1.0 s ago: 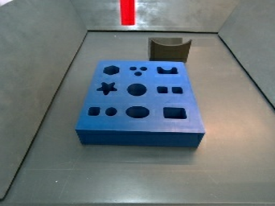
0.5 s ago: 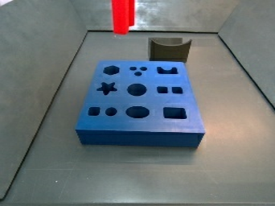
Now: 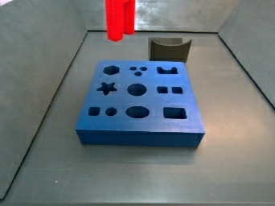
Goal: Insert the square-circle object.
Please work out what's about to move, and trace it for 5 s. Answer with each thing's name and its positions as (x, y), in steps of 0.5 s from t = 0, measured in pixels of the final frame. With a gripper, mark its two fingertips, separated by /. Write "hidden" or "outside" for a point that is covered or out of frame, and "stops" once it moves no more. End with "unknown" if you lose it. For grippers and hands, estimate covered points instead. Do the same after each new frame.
red square-circle peg: (120, 4) (119, 9) (119, 14) (115, 29) (108, 52) (101, 76) (98, 89) (91, 91) (89, 97) (89, 107) (94, 109)
blue board with shaped holes: (140, 101) (140, 101) (140, 101) (140, 101) (140, 101) (140, 101) (139, 101) (134, 101) (131, 103) (130, 105) (135, 106)
gripper: outside outside (120, 5)/outside (114, 16)/(119, 7) (102, 55)/(108, 44) (97, 80)/(101, 67) (95, 91)/(99, 77) (91, 92)/(96, 79) (82, 101)/(88, 88) (85, 112)/(91, 98) (91, 115)/(96, 101)

